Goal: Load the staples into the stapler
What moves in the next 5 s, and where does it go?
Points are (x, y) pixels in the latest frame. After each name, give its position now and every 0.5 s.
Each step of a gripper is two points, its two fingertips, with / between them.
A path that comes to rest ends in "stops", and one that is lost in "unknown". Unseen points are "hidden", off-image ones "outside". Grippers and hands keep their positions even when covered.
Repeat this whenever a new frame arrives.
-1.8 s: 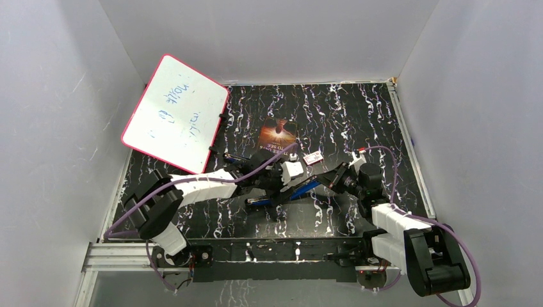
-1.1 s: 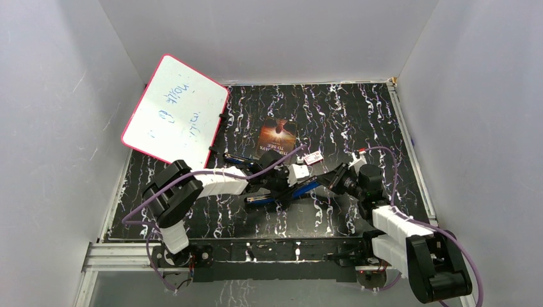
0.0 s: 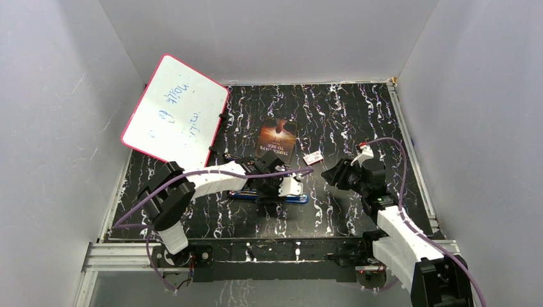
blue stapler: (268, 197) (268, 196) (268, 196) (268, 196) (268, 196) (268, 196) (268, 196) (268, 196) (258, 192) (256, 189) (256, 186)
robot's left gripper: (272, 190)/(271, 201) (265, 147)/(275, 165) (221, 123)/(248, 131) (219, 125)/(245, 132) (219, 127)/(246, 133) (220, 128)/(246, 135) (221, 128)/(246, 135) (221, 127)/(247, 134) (220, 126)/(247, 134) (220, 126)/(246, 133) (233, 116)/(257, 124)
robot's right gripper: (322, 173)/(330, 174) (312, 174)/(322, 173) (280, 175)/(291, 164) (279, 171)/(289, 156) (279, 179)/(286, 165) (280, 186)/(285, 172) (279, 196)/(283, 181) (280, 196)/(281, 191) (268, 194)/(269, 191) (260, 189)/(265, 177) (303, 147)/(317, 144)

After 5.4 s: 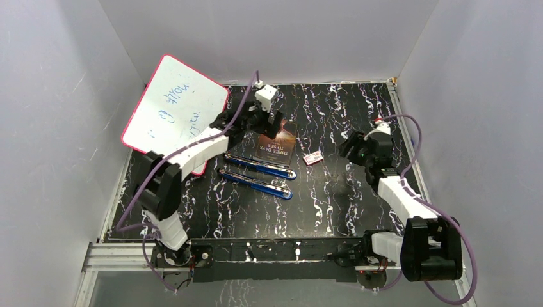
robot's left gripper: (260, 116)/(281, 127) (299, 133)/(310, 148) (308, 139)/(318, 157) (308, 143)/(319, 160) (308, 149)/(317, 164) (313, 155)/(315, 164) (316, 158)/(315, 167) stops
robot's right gripper: (338, 146)/(351, 151) (348, 149)/(360, 157) (348, 154)/(360, 162) (347, 156)/(360, 164) (347, 156)/(360, 164) (346, 158)/(359, 165) (345, 158)/(358, 165) (338, 158)/(347, 164) (336, 155)/(341, 160) (332, 152)/(335, 157) (330, 156)/(331, 160)

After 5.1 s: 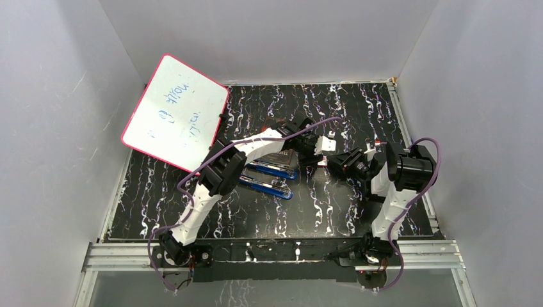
robot's left gripper: (319, 157)/(317, 167) (319, 157)/(318, 167) (321, 158)/(320, 166) (322, 157)/(321, 165) (322, 156)/(321, 164) (328, 152)/(327, 167) (315, 141)/(315, 158) (287, 124)/(300, 138) (286, 137)/(302, 141) (296, 148)/(310, 152) (297, 151)/(306, 154)

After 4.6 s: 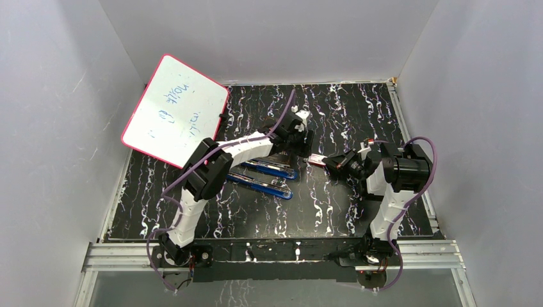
red and white staple box sleeve: (317, 160) (318, 160) (319, 160) (319, 160) (319, 160) (321, 160) (328, 161) (335, 161) (341, 161) stops
robot's left gripper: (296, 149)/(310, 153) (298, 151)/(306, 154) (299, 151)/(310, 154) (302, 153)/(310, 155) (302, 152)/(306, 154) (302, 153)/(304, 153) (302, 153)/(303, 153) (298, 150)/(299, 150) (300, 152)/(302, 153) (300, 144)/(307, 147) (293, 123)/(314, 130)
robot's right gripper: (324, 159)/(324, 159) (325, 158)/(325, 158) (325, 159)/(325, 159) (325, 159)/(325, 159) (325, 159)/(325, 159) (325, 159)/(325, 159) (329, 160)/(329, 160) (342, 162)/(342, 162) (349, 155)/(351, 158) (359, 154)/(365, 160) (373, 134)/(384, 143)

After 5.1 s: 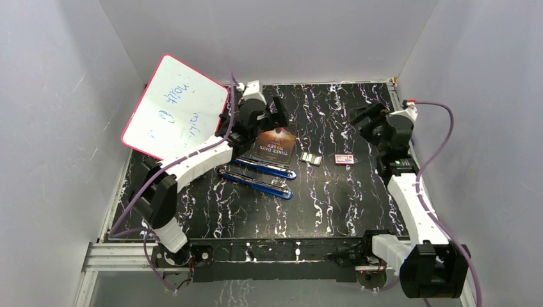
robot's left gripper: (265, 117)/(288, 112) (270, 116)/(290, 110) (282, 118)/(301, 113) (293, 112)/(308, 105) (300, 112)/(314, 106) (302, 105)/(316, 100) (306, 107)/(322, 104) (307, 111)/(323, 108) (271, 111)/(294, 107) (256, 117)/(280, 115) (256, 126)/(279, 128)
robot's right gripper: (351, 111)/(365, 124) (322, 96)/(334, 113) (317, 89)/(329, 106) (322, 66)/(335, 85) (324, 72)/(338, 92) (326, 66)/(339, 86) (331, 74)/(343, 92) (330, 71)/(346, 87) (354, 87)/(376, 105) (346, 112)/(369, 122) (347, 126)/(367, 135)

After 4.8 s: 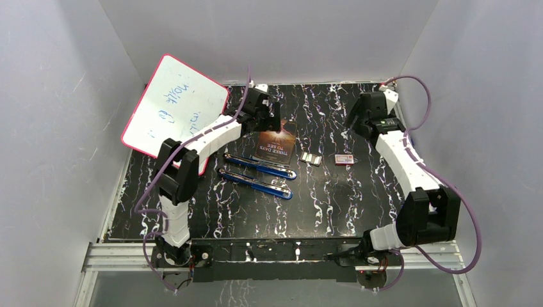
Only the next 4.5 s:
robot's left gripper: (254, 125)/(278, 126) (256, 125)/(278, 130) (250, 128)/(272, 135) stops
robot's right gripper: (352, 124)/(372, 134) (334, 134)/(353, 140) (314, 141)/(327, 144) (316, 136)/(330, 139) (317, 136)/(325, 138) (311, 147)/(318, 148) (311, 152)/(317, 153) (311, 154)/(315, 154) stops

